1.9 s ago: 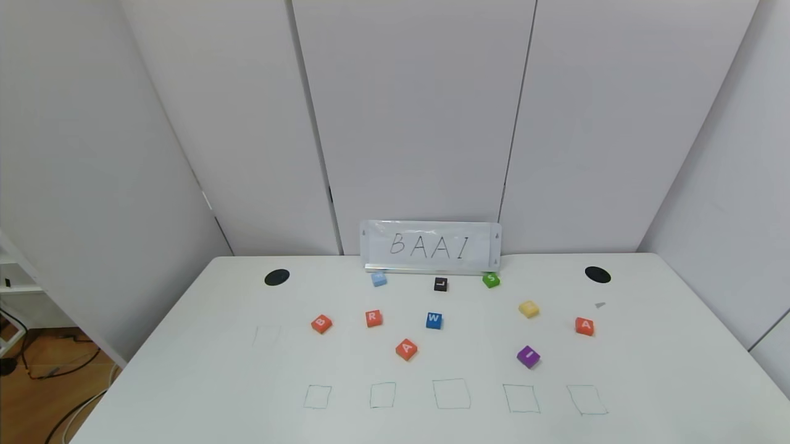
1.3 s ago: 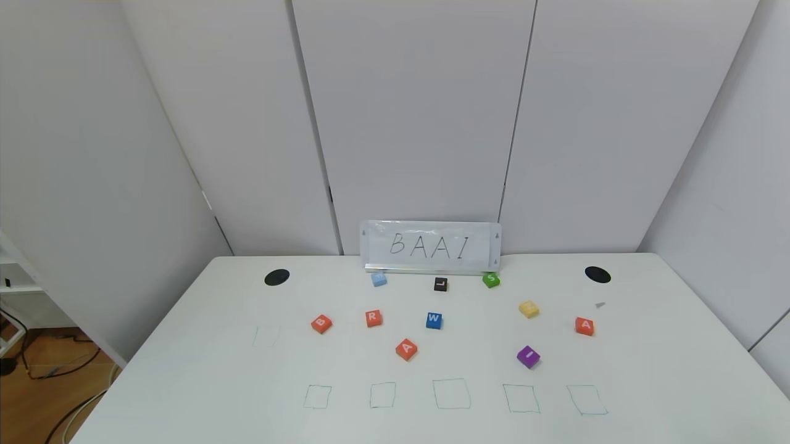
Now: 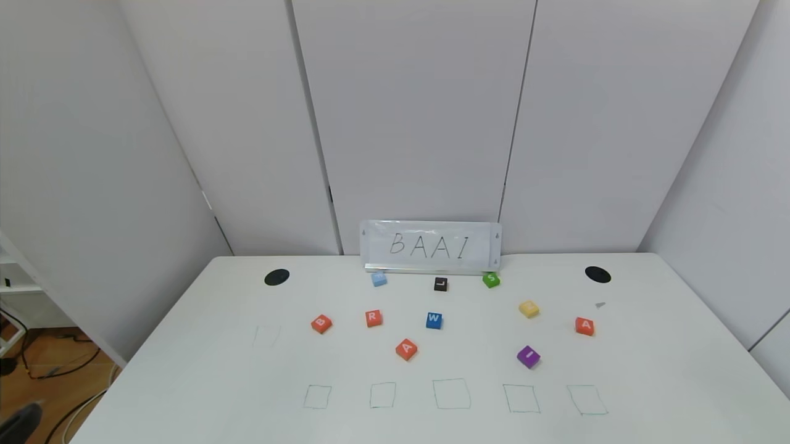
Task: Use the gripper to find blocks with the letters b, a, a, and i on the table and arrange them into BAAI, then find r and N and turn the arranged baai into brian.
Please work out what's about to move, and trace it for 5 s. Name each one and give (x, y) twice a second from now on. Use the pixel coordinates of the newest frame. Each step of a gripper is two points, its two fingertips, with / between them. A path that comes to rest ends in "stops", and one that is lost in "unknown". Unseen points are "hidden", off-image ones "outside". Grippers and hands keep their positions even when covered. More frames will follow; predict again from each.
robot's left gripper: outside/(22, 410) outside/(90, 304) (67, 271)/(160, 275) (119, 294)/(199, 296) (130, 318)/(212, 301) (152, 300)/(235, 261) (208, 296)/(276, 257) (251, 306)/(308, 270) (267, 330)/(318, 297) (283, 335)/(329, 303) (287, 340)/(332, 309)
robot's right gripper: (762, 333)/outside outside (741, 261)/outside (726, 270)/outside (714, 263)/outside (707, 263)/outside (696, 268)/(778, 262) stops

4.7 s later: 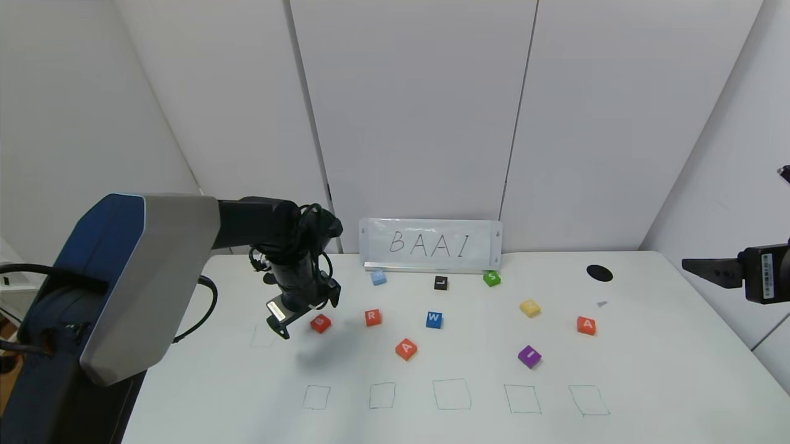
red block with letter B: (321, 323) (321, 323) (321, 323) (321, 323) (318, 326) (317, 327) (316, 327) (317, 341) (310, 363) (305, 381) (309, 391)
robot's left gripper: (286, 337)/(331, 306) (289, 341)/(333, 311) (293, 344)/(335, 313) (293, 343)/(334, 313) (306, 334)/(324, 321) (310, 332)/(321, 324) (308, 331)/(320, 323) (312, 344)/(326, 338) (303, 367)/(319, 364) (294, 387)/(310, 385) (300, 396)/(316, 394)
robot's right gripper: (695, 269)/(777, 263) (694, 271)/(775, 264) (692, 272)/(773, 265) (691, 273)/(772, 266) (689, 275)/(769, 268) (688, 276)/(768, 268) (687, 277)/(767, 269) (687, 277)/(767, 269) (686, 278)/(766, 270) (681, 281)/(760, 273) (680, 281)/(759, 273)

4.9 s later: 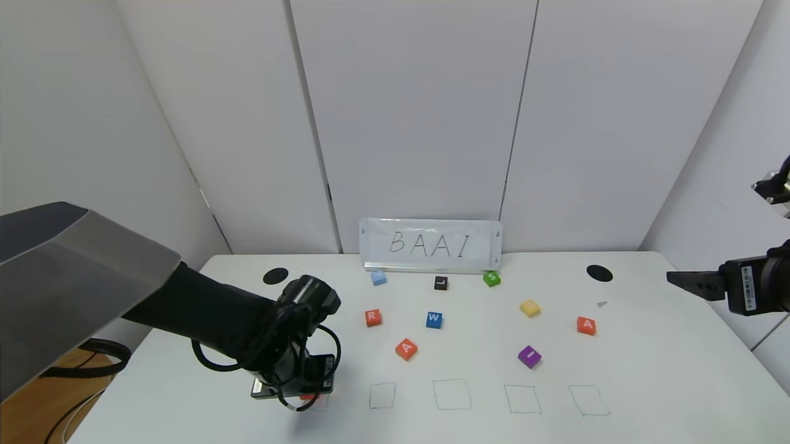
robot's left gripper: (300, 395)/(316, 393) (301, 398)/(317, 396) (306, 401)/(322, 399) (306, 401)/(322, 399) (305, 404)/(321, 402) (292, 401)/(335, 396) (290, 384)/(344, 376) (300, 355)/(359, 344) (333, 344)/(392, 335) (357, 360)/(413, 338) (371, 368)/(421, 337)
robot's right gripper: (680, 281)/(759, 273) (680, 282)/(759, 273) (680, 282)/(759, 274) (680, 282)/(759, 273) (680, 282)/(759, 274) (680, 282)/(759, 274) (680, 282)/(759, 274) (665, 287)/(743, 276) (654, 287)/(734, 274) (657, 284)/(738, 271) (663, 282)/(744, 268)

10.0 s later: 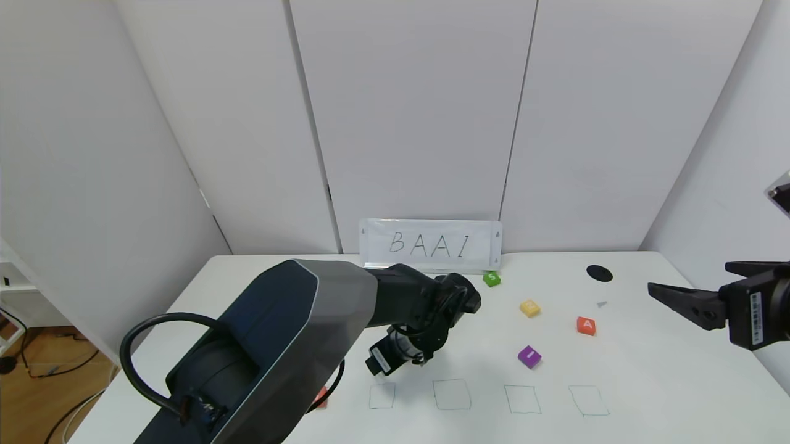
robot's left gripper: (373, 365)/(413, 334) (372, 370)/(413, 339) (365, 376)/(407, 345) (369, 378)/(411, 347) (381, 372)/(406, 353) (386, 366)/(398, 358) (385, 361)/(397, 354) (384, 355)/(398, 351) (372, 372)/(388, 370) (363, 392)/(380, 391) (365, 406)/(381, 405)

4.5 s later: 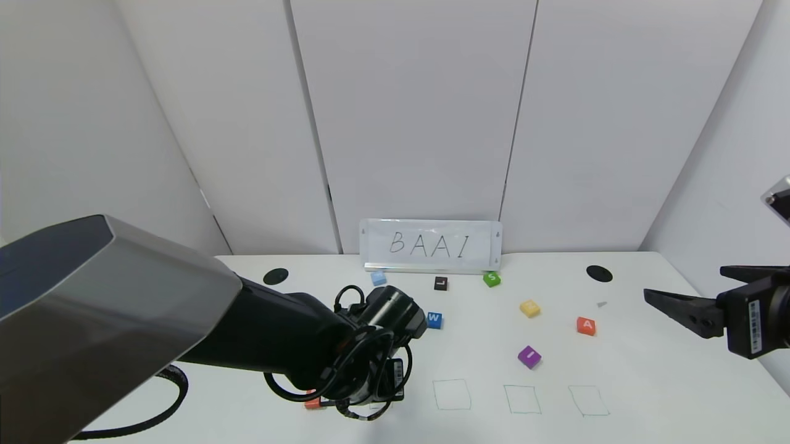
robot's left gripper: (364, 391)/(380, 390) (365, 405)/(381, 404) (371, 402)/(387, 400) (373, 403)/(389, 401) (374, 402)/(389, 400) (372, 403)/(388, 402) (363, 402)/(400, 398) (361, 366)/(411, 360) (334, 315)/(391, 309) (288, 283)/(350, 278) (275, 275)/(339, 269)
robot's right gripper: (655, 300)/(734, 278) (654, 301)/(732, 279) (655, 301)/(733, 278) (655, 301)/(733, 279) (654, 301)/(733, 279) (654, 302)/(733, 279) (654, 302)/(733, 280) (650, 304)/(728, 282) (642, 305)/(719, 288) (627, 311)/(705, 302) (606, 316)/(679, 323)

